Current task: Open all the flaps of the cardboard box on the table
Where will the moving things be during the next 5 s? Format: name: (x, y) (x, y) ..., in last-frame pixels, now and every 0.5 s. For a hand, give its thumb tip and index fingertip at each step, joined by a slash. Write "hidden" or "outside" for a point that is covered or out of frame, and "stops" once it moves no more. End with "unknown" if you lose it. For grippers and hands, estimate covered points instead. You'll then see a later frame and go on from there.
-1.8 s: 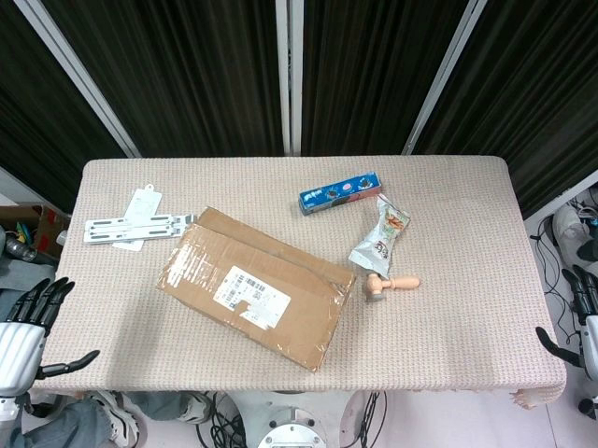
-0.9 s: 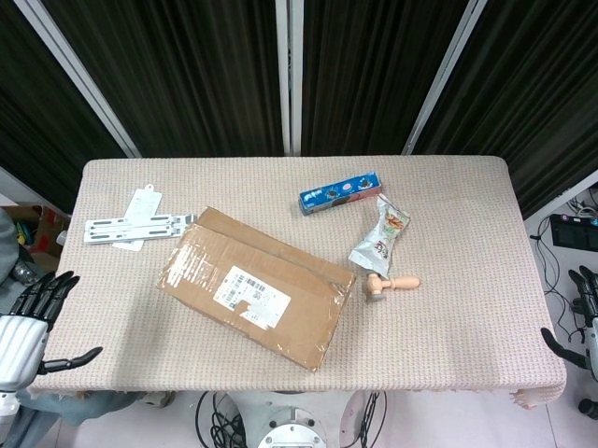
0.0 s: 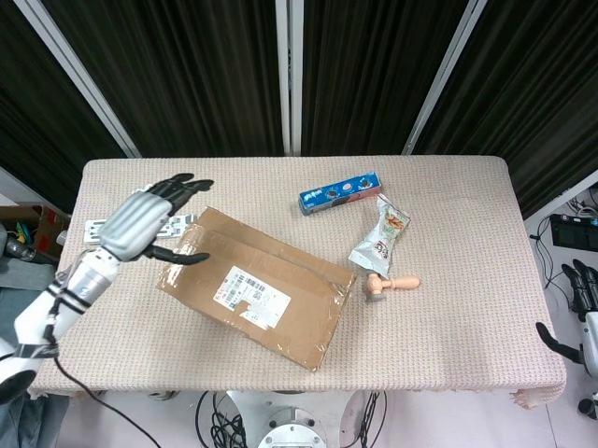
cardboard box: (256, 289) (256, 289) (256, 289) (256, 289) (255, 289) (245, 308) (249, 303) (254, 295) stops
left robot hand: (208, 256)/(212, 183) (256, 263)/(256, 223) (261, 269)/(252, 243) (252, 259)/(237, 244) (229, 257)/(213, 245) (161, 285)/(151, 273) (107, 308)/(96, 264) (82, 328)/(64, 262) (75, 336)/(56, 271) (71, 338)/(53, 274) (67, 339)/(50, 276)
right robot hand: (537, 324)/(563, 266) (553, 325)/(584, 267) (555, 325)/(585, 267) (552, 321)/(583, 263) (548, 318)/(577, 259) (535, 318)/(561, 260) (500, 309)/(515, 249) (415, 316)/(400, 259) (353, 331)/(320, 280) (330, 337)/(294, 290) (321, 337)/(283, 292)

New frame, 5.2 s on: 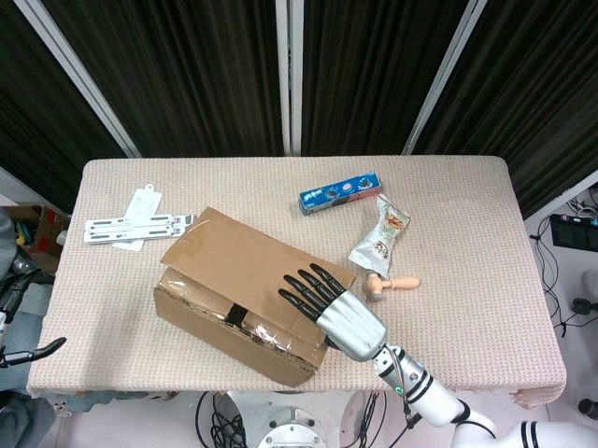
cardboard box: (254, 295) (254, 294) (262, 274) (257, 288) (257, 288) (257, 288) (257, 288) (257, 288) (264, 290) (268, 290) (274, 292)
left robot hand: (65, 340)/(49, 276) (70, 340)/(52, 275) (79, 336)/(58, 270) (82, 331)/(61, 266) (77, 332)/(54, 264) (66, 335)/(42, 267) (61, 336)/(37, 269) (57, 337)/(32, 270) (57, 336)/(33, 270) (66, 335)/(42, 266) (83, 330)/(61, 259)
right robot hand: (320, 337)/(279, 291) (346, 292)/(318, 244) (377, 241)/(371, 192) (409, 227)/(416, 173) (344, 263)/(320, 220) (295, 294)/(267, 282) (277, 303)/(259, 298) (276, 304)/(255, 294) (281, 296)/(255, 282) (304, 284)/(270, 261) (365, 289)/(327, 263)

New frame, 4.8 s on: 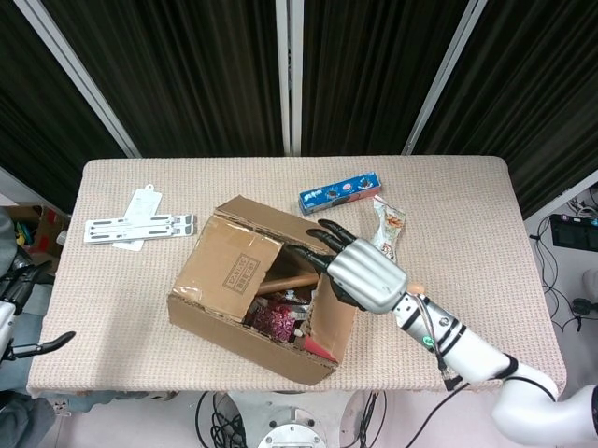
cardboard box: (268, 290) (282, 294) (280, 293) (275, 292) (275, 292) (273, 292) (268, 294) stops
left robot hand: (75, 333)/(51, 263) (95, 325)/(75, 253) (149, 318)/(138, 242) (235, 314)/(239, 237) (275, 297)/(297, 234) (265, 293)/(298, 234) (252, 290)/(290, 229) (225, 278)/(268, 209) (183, 245)/(204, 163) (136, 233)/(147, 162) (124, 305)/(121, 238)
right robot hand: (330, 281)/(287, 247) (418, 302)/(387, 286) (505, 275)/(485, 239) (558, 249)/(548, 194) (586, 249)/(579, 191) (591, 248)/(584, 190) (585, 246)/(577, 188) (581, 246)/(575, 189) (572, 246)/(564, 191) (571, 254)/(562, 197) outside

